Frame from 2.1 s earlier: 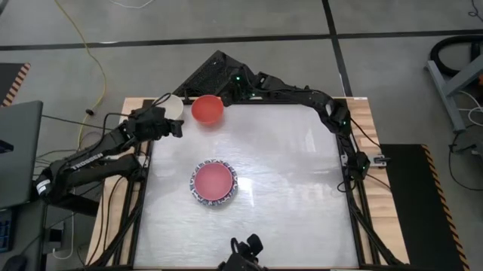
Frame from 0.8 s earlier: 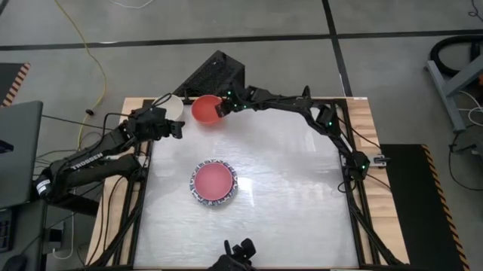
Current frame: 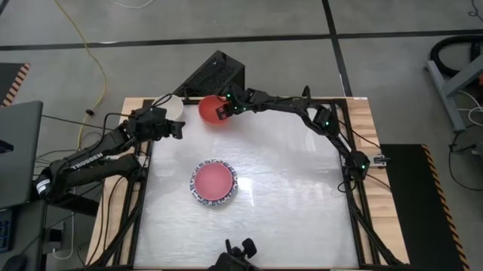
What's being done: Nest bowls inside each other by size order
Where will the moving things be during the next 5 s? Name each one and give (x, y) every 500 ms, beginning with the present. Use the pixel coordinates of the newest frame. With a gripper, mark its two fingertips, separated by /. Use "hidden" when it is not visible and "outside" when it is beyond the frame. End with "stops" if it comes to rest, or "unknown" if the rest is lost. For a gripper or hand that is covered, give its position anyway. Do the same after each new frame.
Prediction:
red bowl: (214, 111) (217, 113) (219, 104) (227, 111) (237, 137) (231, 148) (228, 134) (232, 155) (234, 163) (233, 154) (231, 145)
robot's right gripper: (223, 111)/(228, 109) (227, 109)/(227, 109) (229, 92)/(229, 92) (229, 116)/(229, 116) (250, 102)/(250, 102) (226, 122)/(226, 122) (246, 117)/(246, 117) (221, 142)/(221, 142) (246, 130)/(246, 130) (212, 141)/(212, 141) (251, 145)/(251, 145)

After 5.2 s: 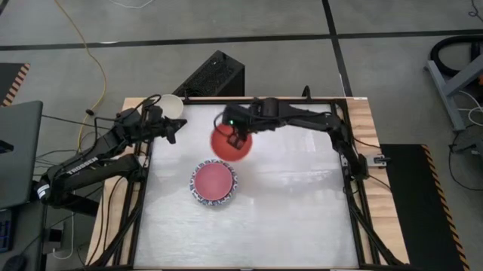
red bowl: (231, 142) (232, 139) (234, 137) (237, 145) (241, 154) (237, 152) (232, 147) (227, 145) (223, 156) (219, 167) (225, 160)
robot's right gripper: (239, 127)/(239, 126) (216, 159)/(216, 159) (249, 126)/(249, 126) (203, 132)/(203, 132) (243, 153)/(243, 153) (212, 122)/(212, 121) (231, 165)/(231, 165) (220, 125)/(220, 125) (240, 168)/(240, 168) (223, 125)/(223, 125) (224, 164)/(224, 163)

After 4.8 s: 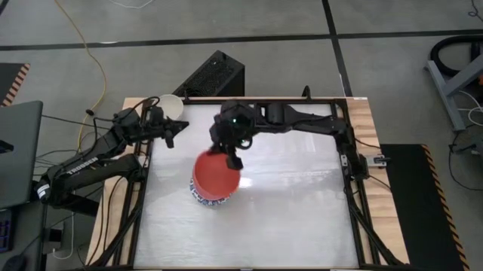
red bowl: (217, 173) (238, 140) (219, 168) (228, 160) (238, 152) (233, 151) (215, 154) (211, 147) (230, 148) (225, 159) (222, 155)
robot's left gripper: (188, 122)/(188, 122) (187, 117)/(187, 117) (186, 114)/(186, 114) (186, 114)/(186, 114) (185, 113)/(185, 113) (185, 112)/(185, 112) (185, 112)/(185, 112) (186, 113)/(186, 113) (188, 119)/(188, 119) (187, 114)/(187, 114) (188, 120)/(188, 120)
robot's right gripper: (208, 153)/(208, 153) (242, 124)/(242, 123) (211, 146)/(211, 146) (237, 108)/(237, 108) (214, 153)/(214, 153) (230, 112)/(230, 112) (222, 155)/(222, 155) (218, 116)/(218, 116) (230, 158)/(230, 158) (214, 123)/(214, 123) (235, 158)/(235, 157)

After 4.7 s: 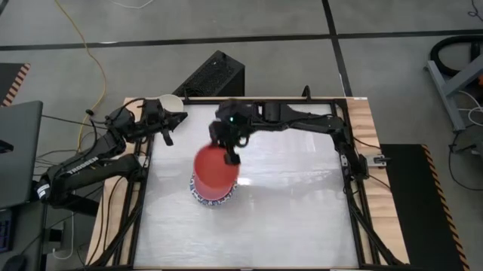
red bowl: (216, 166) (226, 148) (232, 164) (221, 156) (216, 149) (220, 163) (225, 176) (222, 175) (213, 178) (216, 183) (220, 182)
blue and white patterned bowl: (214, 183) (214, 183) (214, 183) (214, 183) (214, 183) (214, 183) (214, 183) (215, 182) (215, 182) (220, 187) (223, 186)
robot's left gripper: (187, 113)/(187, 114) (187, 120)/(187, 120) (180, 110)/(180, 110) (189, 129)/(189, 129) (187, 113)/(187, 114) (188, 130)/(188, 130) (189, 124)/(189, 125) (186, 136)/(186, 136) stops
robot's right gripper: (209, 146)/(209, 145) (248, 136)/(248, 136) (210, 150)/(210, 150) (231, 127)/(231, 127) (211, 154)/(211, 153) (221, 129)/(221, 129) (208, 169)/(208, 169) (218, 156)/(218, 156) (206, 165)/(206, 165) (207, 166)/(207, 166) (219, 170)/(219, 170)

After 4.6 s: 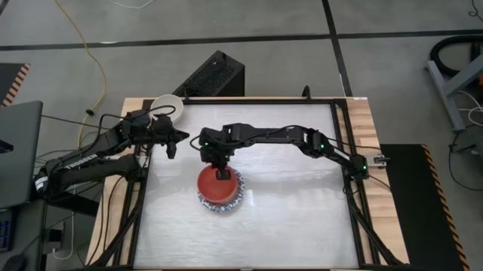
red bowl: (217, 184) (221, 181) (224, 179) (227, 176) (227, 172) stops
pink bowl: (219, 187) (222, 184) (225, 181) (228, 178) stops
blue and white patterned bowl: (221, 188) (224, 185) (227, 183) (229, 180) stops
robot's left gripper: (189, 135)/(189, 135) (190, 134)/(190, 134) (191, 133)/(191, 133) (190, 130)/(191, 131) (185, 119)/(187, 124) (182, 120)/(186, 124) (183, 116)/(186, 120) (178, 121)/(182, 125) (179, 128)/(181, 130) (189, 111)/(190, 115) (181, 110)/(184, 119)
robot's right gripper: (212, 168)/(212, 168) (220, 170)/(220, 170) (220, 169)/(220, 166) (224, 169)/(222, 159) (223, 164)/(220, 154) (224, 146)/(222, 135) (240, 145)/(236, 135) (264, 131)/(261, 119) (264, 137)/(262, 127) stops

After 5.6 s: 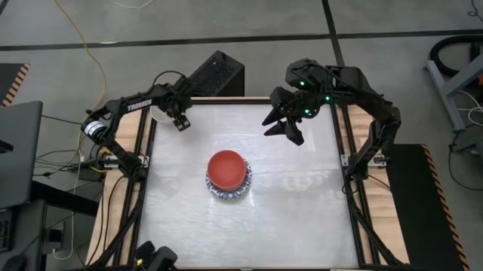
white bowl: (165, 110) (165, 112) (181, 97) (190, 111) (198, 124) (206, 133) (211, 130) (213, 130) (217, 131) (223, 133) (226, 140)
robot's left gripper: (176, 112)/(181, 120) (178, 125)/(178, 126) (193, 112)/(193, 112) (190, 134)/(190, 134) (197, 152)/(197, 152) (203, 148)/(203, 148) (206, 142)/(206, 142) (206, 141)/(206, 141) (209, 140)/(209, 140) (214, 136)/(210, 141) (206, 136)/(202, 146)
robot's right gripper: (264, 136)/(263, 125) (263, 126)/(263, 116) (247, 114)/(248, 104) (248, 140)/(248, 130) (227, 128)/(226, 118) (225, 124)/(228, 115) (221, 119)/(226, 111) (225, 124)/(229, 118) (230, 119)/(230, 119) (231, 122)/(231, 122) (229, 128)/(229, 128)

